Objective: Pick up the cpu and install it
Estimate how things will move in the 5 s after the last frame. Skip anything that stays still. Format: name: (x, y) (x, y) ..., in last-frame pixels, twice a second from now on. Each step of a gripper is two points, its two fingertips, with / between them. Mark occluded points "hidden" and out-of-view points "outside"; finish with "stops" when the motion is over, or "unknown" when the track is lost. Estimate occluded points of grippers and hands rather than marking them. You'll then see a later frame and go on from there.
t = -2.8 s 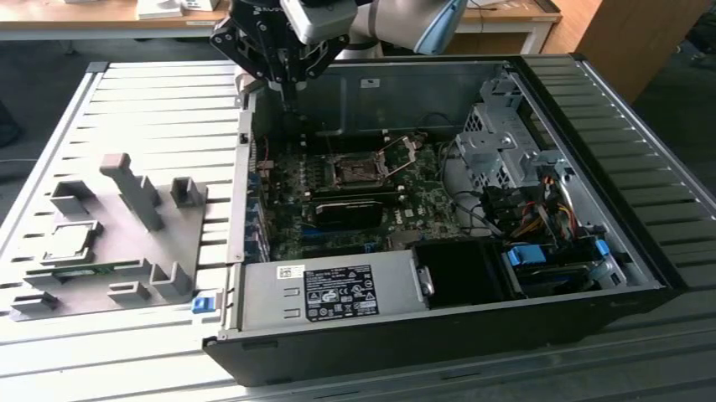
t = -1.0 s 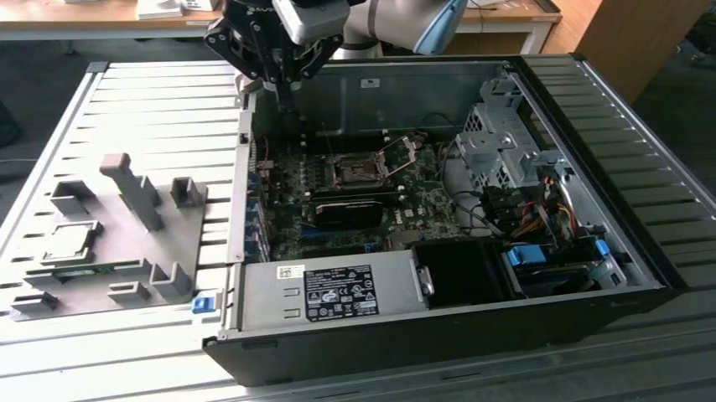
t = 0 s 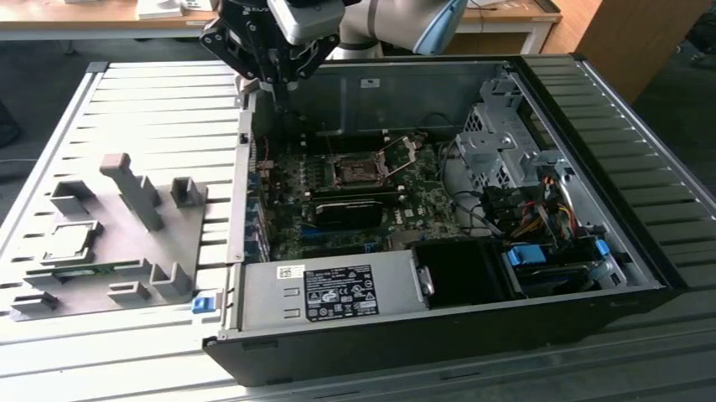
gripper: (285, 119)/(285, 119) (284, 119)/(283, 119) (282, 119)/(282, 119) (281, 120)/(280, 120) (279, 120)/(279, 120) (278, 120)/(277, 120) (276, 120)/(276, 120) (275, 120)/(274, 120) stops

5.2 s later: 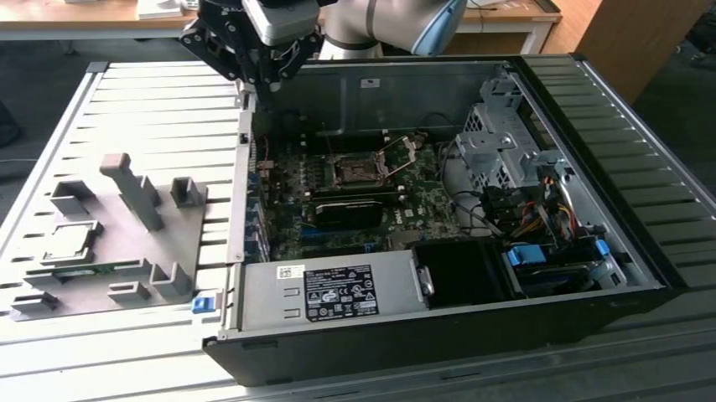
gripper: (270, 120)/(269, 120) (268, 121)/(268, 121) (266, 121)/(266, 121) (265, 121)/(264, 121) (263, 121)/(263, 121) (261, 121)/(261, 121) (260, 121)/(259, 121) (258, 121)/(258, 121) stops

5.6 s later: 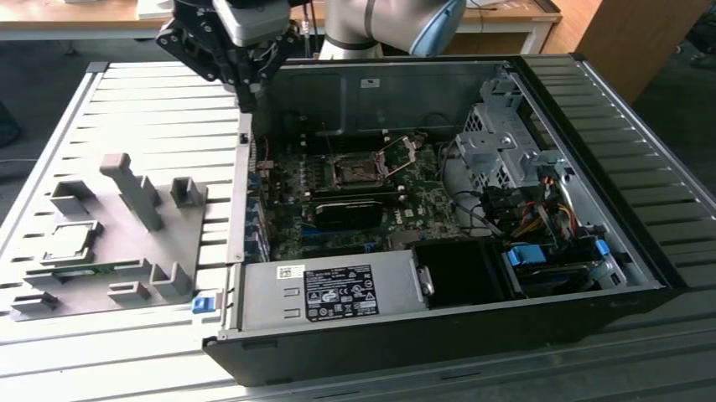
gripper: (251, 122)/(251, 122) (250, 122)/(249, 122) (248, 122)/(247, 122) (246, 122)/(246, 122) (244, 123)/(243, 123) (241, 123)/(240, 123) (237, 123)/(236, 123) (233, 124)/(233, 124) (230, 124)/(230, 124) (227, 124)/(226, 124) (224, 124)/(223, 124)

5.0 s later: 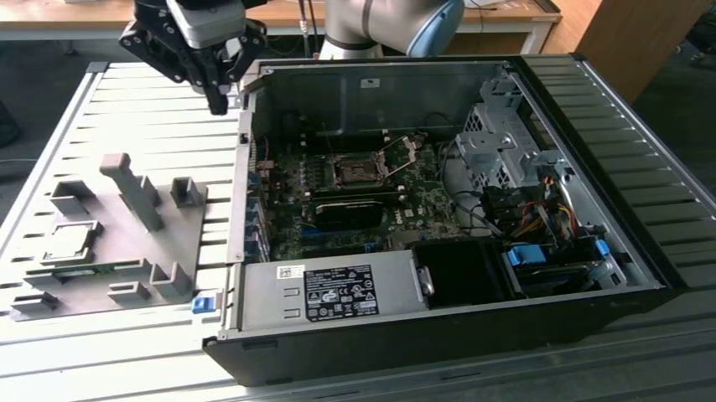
gripper: (224, 124)/(223, 124) (220, 125)/(219, 125) (216, 125)/(216, 125) (213, 125)/(212, 125) (210, 126)/(209, 126) (206, 126)/(206, 126) (203, 126)/(202, 126) (199, 127)/(199, 127) (196, 127)/(195, 127) (192, 127)/(192, 127) (189, 128)/(189, 128)

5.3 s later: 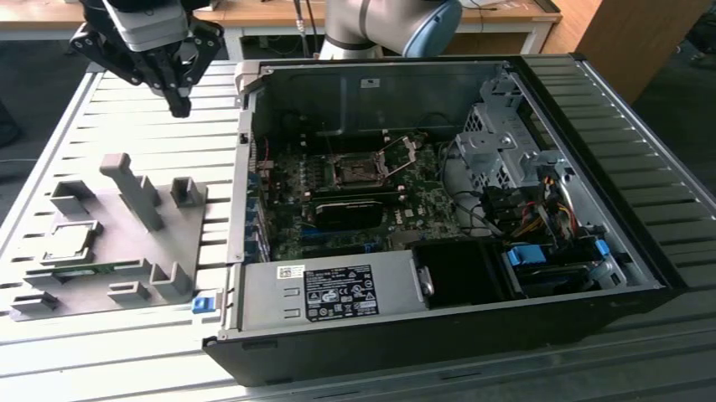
gripper: (187, 128)/(186, 128) (184, 128)/(183, 128) (180, 129)/(180, 129) (177, 129)/(176, 129) (173, 129)/(173, 129) (170, 130)/(169, 130) (166, 130)/(165, 130) (161, 131)/(161, 131) (158, 131)/(157, 131) (154, 132)/(154, 132) (151, 132)/(150, 132)

